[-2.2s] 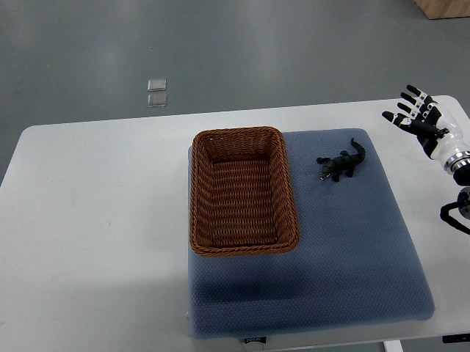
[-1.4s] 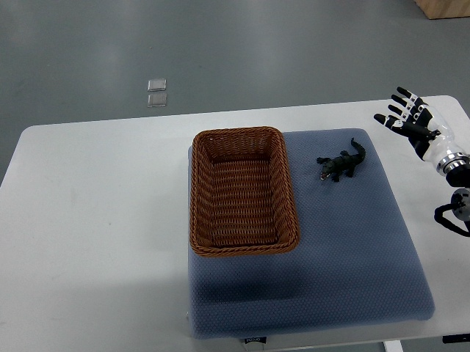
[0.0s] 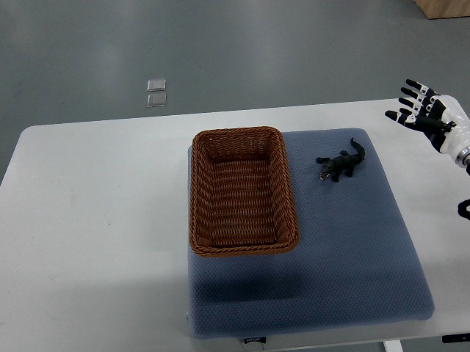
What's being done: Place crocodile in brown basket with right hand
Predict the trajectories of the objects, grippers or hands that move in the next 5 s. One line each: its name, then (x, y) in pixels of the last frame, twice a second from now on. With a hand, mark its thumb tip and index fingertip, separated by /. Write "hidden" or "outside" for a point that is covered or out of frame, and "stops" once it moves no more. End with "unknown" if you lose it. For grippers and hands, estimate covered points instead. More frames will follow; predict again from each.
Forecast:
white and black robot hand: (386, 113)/(408, 81) (381, 117)/(400, 81) (372, 122)/(387, 83) (363, 128)/(374, 85) (356, 136)/(360, 89) (356, 154)/(344, 108) (355, 170)/(329, 125) (354, 176)/(325, 134) (351, 182)/(322, 143) (351, 183)/(323, 150) (352, 182)/(325, 157)

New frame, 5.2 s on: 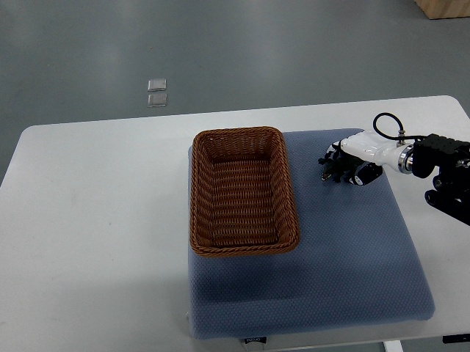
dark toy crocodile: (343, 164) (343, 161) (339, 149) (297, 144) (231, 149) (236, 182) (237, 194) stops
white and black robot hand: (352, 181)/(325, 159) (351, 176)/(328, 156) (347, 164)/(328, 142) (307, 159)/(285, 136) (243, 162)/(216, 140) (254, 186)/(217, 158) (266, 183)/(224, 144) (297, 136)/(286, 83) (336, 102)/(348, 57) (364, 96)/(384, 66) (368, 103)/(390, 78)

